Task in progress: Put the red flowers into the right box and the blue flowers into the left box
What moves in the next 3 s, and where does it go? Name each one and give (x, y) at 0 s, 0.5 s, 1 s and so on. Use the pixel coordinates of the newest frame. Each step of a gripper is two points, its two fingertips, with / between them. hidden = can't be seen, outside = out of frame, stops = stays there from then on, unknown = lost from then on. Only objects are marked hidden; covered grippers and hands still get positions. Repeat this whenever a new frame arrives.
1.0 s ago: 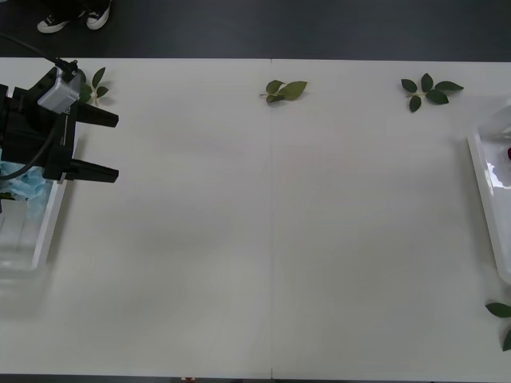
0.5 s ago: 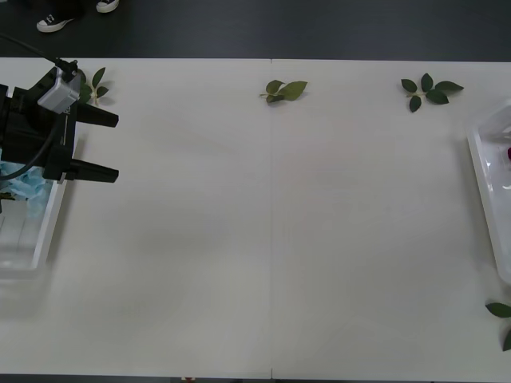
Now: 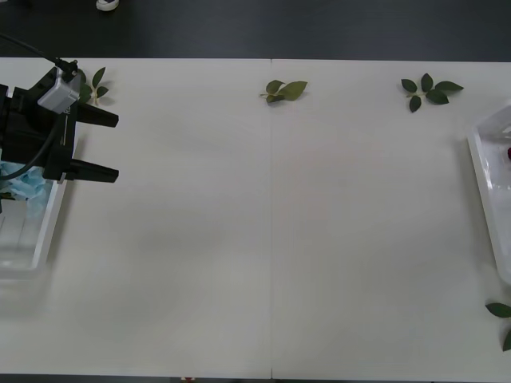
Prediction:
robot's right gripper: outside outside outside (446, 157)/(453, 137) (373, 167)/(371, 140) (317, 177)/(312, 141) (279, 189)/(275, 151)

